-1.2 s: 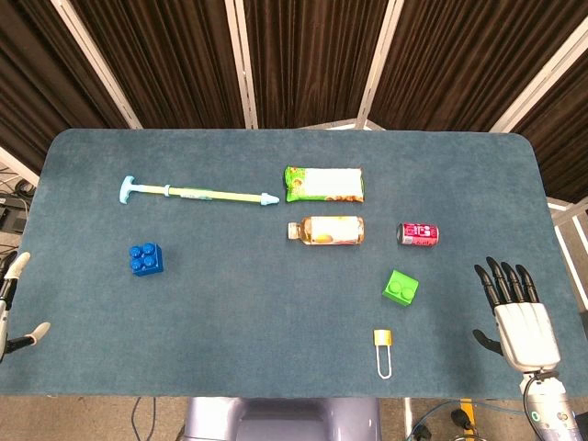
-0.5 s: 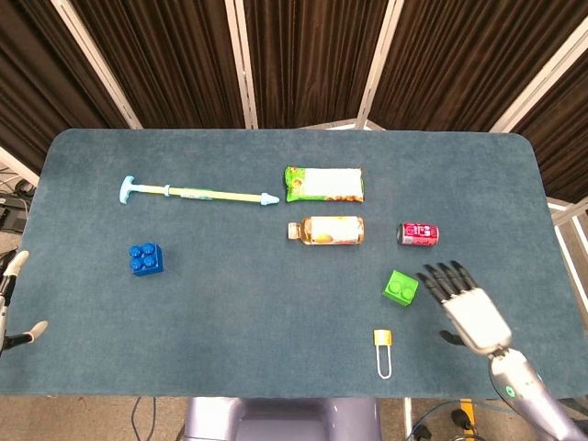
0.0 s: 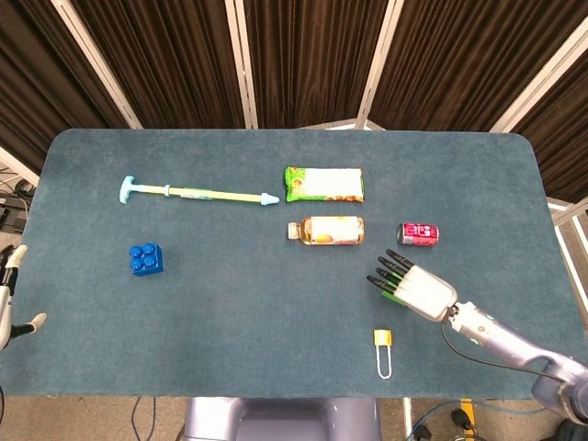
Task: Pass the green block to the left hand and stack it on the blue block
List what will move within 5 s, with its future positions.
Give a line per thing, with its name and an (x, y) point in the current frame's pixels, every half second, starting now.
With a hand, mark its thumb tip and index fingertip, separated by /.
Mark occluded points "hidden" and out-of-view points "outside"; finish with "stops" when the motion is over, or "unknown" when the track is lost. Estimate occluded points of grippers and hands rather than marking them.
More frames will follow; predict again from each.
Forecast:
green block: (401, 288) (399, 288) (389, 285) hidden (262, 297) (256, 297) (254, 294) (254, 294) (254, 294) (255, 294) (249, 286)
left robot hand: (45, 315)/(25, 246) (41, 312)/(20, 245) (44, 312)/(25, 245) (44, 311)/(24, 243) (33, 310)/(9, 242) (31, 308)/(9, 240) (50, 304)/(36, 236) (122, 298)/(137, 239) (213, 303)/(255, 260) (245, 309)/(286, 276) (242, 301)/(271, 272)
right robot hand: (397, 301)/(367, 277) (393, 299)/(369, 280) (373, 290)/(356, 282) (308, 272)/(291, 273) (260, 283)/(239, 289) (248, 287)/(229, 288) (275, 282)/(255, 273) (377, 284)/(359, 250) (459, 305)/(454, 241) (467, 316)/(471, 251) (464, 316)/(468, 250)

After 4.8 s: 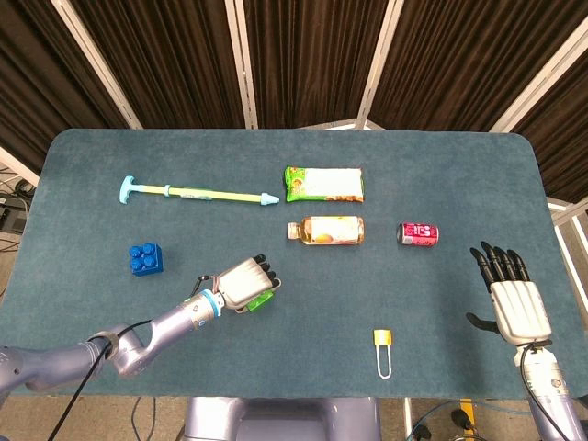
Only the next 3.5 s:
green block: (255, 294) (227, 272) (154, 250) (132, 254) (135, 254) (138, 254) stops
left robot hand: (246, 309)/(278, 283) (223, 289)/(244, 255) (158, 268)/(159, 231) (138, 271)/(135, 236) (142, 270)/(138, 235) (145, 269)/(141, 235) (147, 270)/(143, 236) (136, 268)/(133, 217)
right robot hand: (467, 314)/(471, 249) (460, 319)/(461, 253) (450, 326)/(447, 261) (447, 328)/(442, 263) (449, 327)/(446, 261) stops

